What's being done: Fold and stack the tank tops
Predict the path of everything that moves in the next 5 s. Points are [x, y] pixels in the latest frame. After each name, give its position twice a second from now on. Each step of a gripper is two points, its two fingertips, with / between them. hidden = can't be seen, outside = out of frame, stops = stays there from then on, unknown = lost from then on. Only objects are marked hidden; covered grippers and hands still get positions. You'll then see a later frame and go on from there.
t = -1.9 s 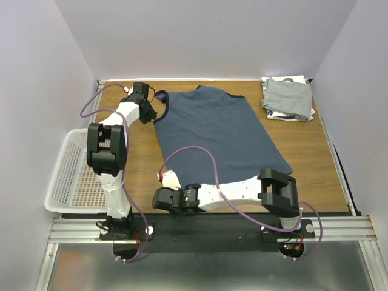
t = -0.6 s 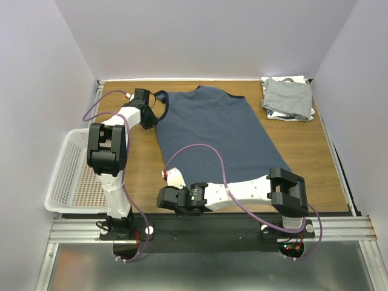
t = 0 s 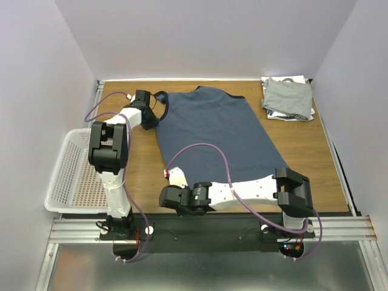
dark blue tank top: [216, 142] [216, 142] [213, 144] [209, 145] [204, 146] [203, 147] [204, 147] [205, 146] [205, 146] [205, 146] [200, 150]
robot's left gripper: [153, 127]/[157, 124] [154, 125]/[155, 125] [143, 124]/[143, 124] [134, 125]/[134, 125] [148, 114]/[148, 114] [164, 115]/[164, 115] [170, 114]/[170, 114] [173, 116]/[173, 116] [170, 114]/[178, 110] [167, 109]/[169, 107] [170, 119]/[172, 118]
robot's right gripper: [181, 206]/[181, 206] [183, 207]/[183, 207] [176, 212]/[176, 212] [160, 216]/[160, 216] [176, 207]/[176, 207] [194, 199]/[195, 199] [205, 197]/[205, 197] [210, 197]/[210, 197] [207, 193]/[217, 191] [193, 197]/[200, 194] [176, 211]/[182, 206]

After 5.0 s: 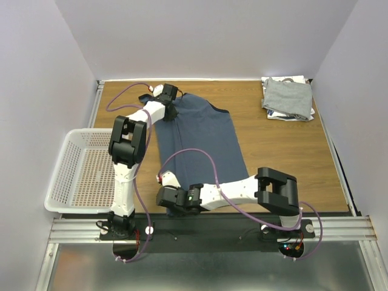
robot's left gripper: [170, 119]/[172, 118] [178, 117]/[180, 116] [181, 113]/[186, 111] [192, 115]/[199, 112] [224, 172]/[232, 173] [244, 196]/[254, 201] [240, 198]/[249, 202] [244, 201]/[244, 201] [234, 194]/[234, 194] [228, 196]/[228, 196] [227, 196]/[227, 196]
robot's right gripper: [174, 212]/[179, 208] [162, 217]/[170, 211] [175, 172]/[187, 168] [246, 112]/[255, 116] [239, 110]/[247, 113] [239, 115]/[246, 118] [240, 110]/[248, 113] [240, 110]/[248, 113] [238, 110]/[247, 113] [238, 117]/[245, 120] [233, 117]/[238, 120]

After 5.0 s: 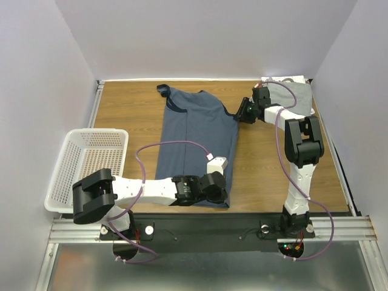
dark blue tank top: [196, 150] [196, 150] [206, 153] [207, 154] [207, 153] [207, 150] [201, 148] [198, 148] stops
robot's left gripper: [227, 196]/[227, 196] [229, 197]/[229, 197] [237, 210]/[237, 210] [238, 209]/[238, 209] [238, 209]/[238, 209] [224, 195]/[224, 195] [202, 192]/[202, 192] [190, 196]/[190, 196] [184, 193]/[194, 190] [162, 177]/[172, 171] [160, 190]/[170, 184]
robot's right gripper: [233, 117]/[238, 120] [238, 119]/[239, 120] [250, 122]/[252, 123] [250, 124]/[255, 126] [253, 125]/[254, 126] [250, 114]/[251, 114] [222, 106]/[222, 106] [206, 107]/[207, 107] [199, 108]/[211, 111] [203, 136]/[218, 138] [213, 168]/[229, 169]

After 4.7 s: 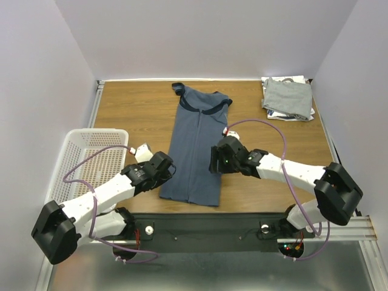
dark blue tank top: [196, 147] [198, 146] [199, 146] [200, 145] [202, 139] stops
robot's left gripper: [158, 181]/[168, 174] [162, 189]/[172, 183] [174, 187]/[183, 182] [173, 187]/[183, 181] [170, 180]/[181, 175] [174, 187]/[182, 182] [178, 196]/[185, 192] [173, 192]/[180, 189] [178, 187]/[184, 185] [172, 188]/[180, 184] [174, 188]/[181, 184]
robot's right gripper: [210, 168]/[224, 168] [211, 161]/[226, 161] [222, 138]/[237, 141] [221, 121]/[230, 122] [219, 109]/[231, 110] [234, 137]/[251, 139] [237, 176]/[250, 179] [232, 184]/[245, 187] [231, 184]/[243, 187] [231, 185]/[240, 188] [228, 184]/[234, 186]

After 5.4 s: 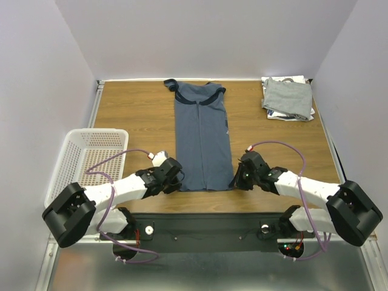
dark blue tank top: [202, 138] [200, 153] [197, 159] [194, 151] [194, 145] [194, 141] [193, 138] [192, 134] [191, 131] stops
robot's left gripper: [180, 186]/[180, 186] [189, 209]/[190, 208] [192, 216]/[193, 216] [184, 188]/[185, 187] [177, 167]/[177, 167] [172, 151]/[173, 151] [168, 144]/[169, 144] [171, 139]/[172, 139] [170, 127]/[171, 127] [165, 133]/[171, 129] [159, 120]/[169, 113]
robot's right gripper: [230, 186]/[230, 186] [233, 195]/[233, 195] [233, 195]/[233, 195] [224, 174]/[224, 174] [219, 154]/[219, 154] [213, 137]/[213, 137] [210, 135]/[210, 135] [209, 131]/[209, 131] [207, 123]/[207, 123] [201, 120]/[213, 122] [204, 120]/[216, 122]

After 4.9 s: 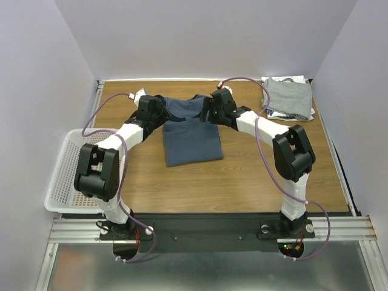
dark blue tank top: [191, 130] [191, 130] [192, 134] [195, 152] [198, 170] [201, 182] [201, 182] [201, 182] [202, 180] stops
robot's left gripper: [159, 122]/[170, 114] [171, 132]/[174, 131] [183, 142]/[186, 140] [189, 189]/[193, 186] [182, 140]/[189, 134] [204, 129]/[211, 127] [211, 148]/[217, 147] [209, 153]/[213, 153] [207, 152]/[214, 152] [198, 140]/[207, 138] [164, 135]/[171, 130]
robot's right gripper: [201, 117]/[216, 120] [203, 126]/[214, 127] [204, 141]/[215, 141] [214, 188]/[225, 188] [231, 136]/[245, 141] [236, 147]/[245, 151] [229, 149]/[237, 152] [233, 143]/[234, 143] [237, 125]/[238, 126] [225, 122]/[235, 125] [185, 134]/[192, 134]

